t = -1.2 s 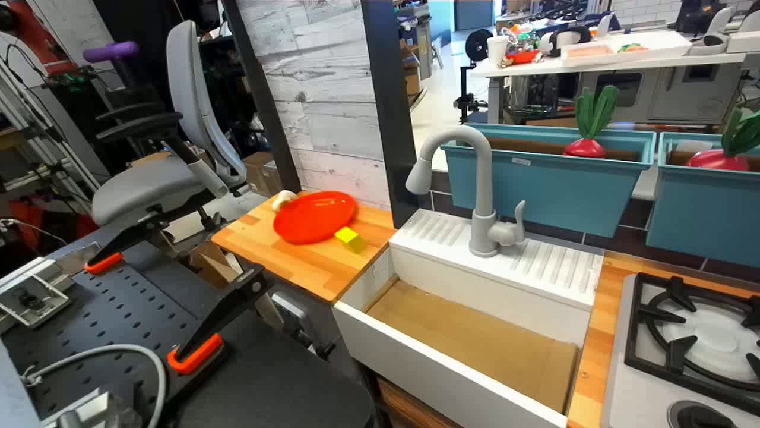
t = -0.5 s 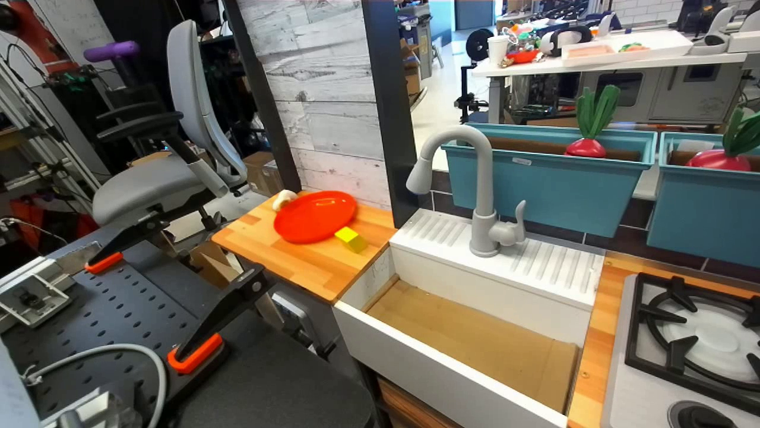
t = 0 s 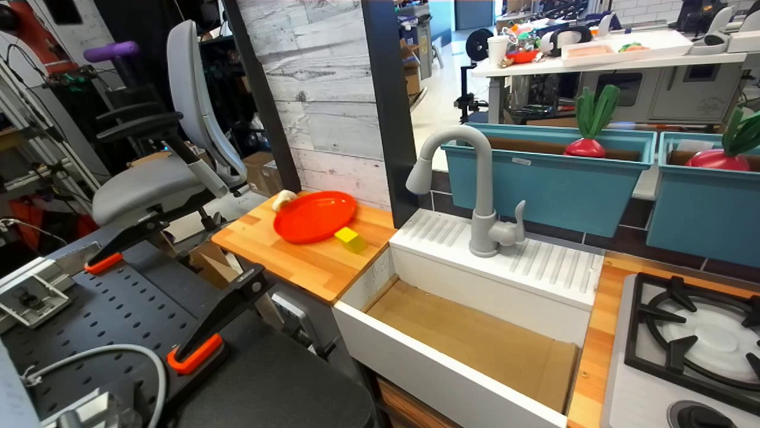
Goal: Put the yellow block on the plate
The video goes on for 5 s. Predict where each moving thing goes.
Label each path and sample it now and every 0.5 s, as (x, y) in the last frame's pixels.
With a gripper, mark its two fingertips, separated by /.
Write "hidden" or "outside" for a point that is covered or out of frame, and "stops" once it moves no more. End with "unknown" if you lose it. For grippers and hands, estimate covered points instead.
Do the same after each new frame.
yellow block: (350, 239) (350, 239) (350, 239) (350, 239) (350, 239) (350, 239) (350, 239) (350, 239) (350, 238) (350, 234) (348, 219)
gripper: (70, 22)/(60, 6) (194, 132)/(180, 105) (277, 189)/(264, 158) (329, 214)/(317, 182) (348, 242)/(344, 209) (351, 255)/(350, 224) (355, 253)/(352, 224) (358, 249)/(354, 221) (358, 253)/(353, 226) (359, 251)/(356, 234) (358, 234)/(354, 219)

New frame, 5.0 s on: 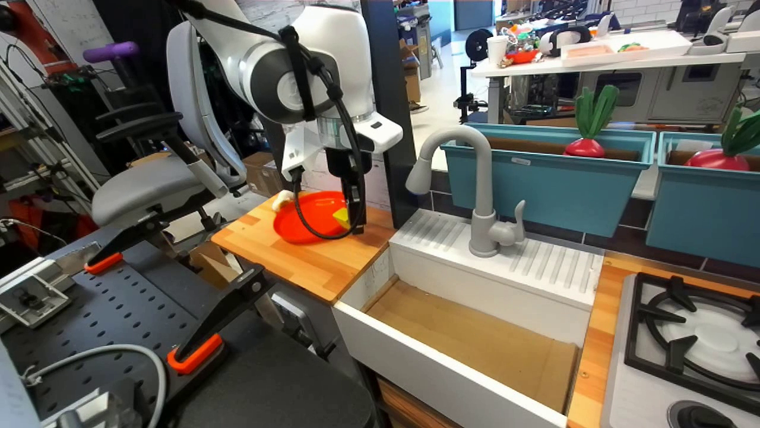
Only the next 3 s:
yellow block: (348, 219) (316, 184) (283, 168) (288, 192) (300, 205) (306, 211) (308, 213)
gripper: (358, 234)/(354, 219) (326, 187)/(321, 173) (297, 182)/(292, 169) (299, 206)/(294, 192) (312, 219)/(307, 206) (315, 222)/(307, 202) (309, 209)/(300, 187)

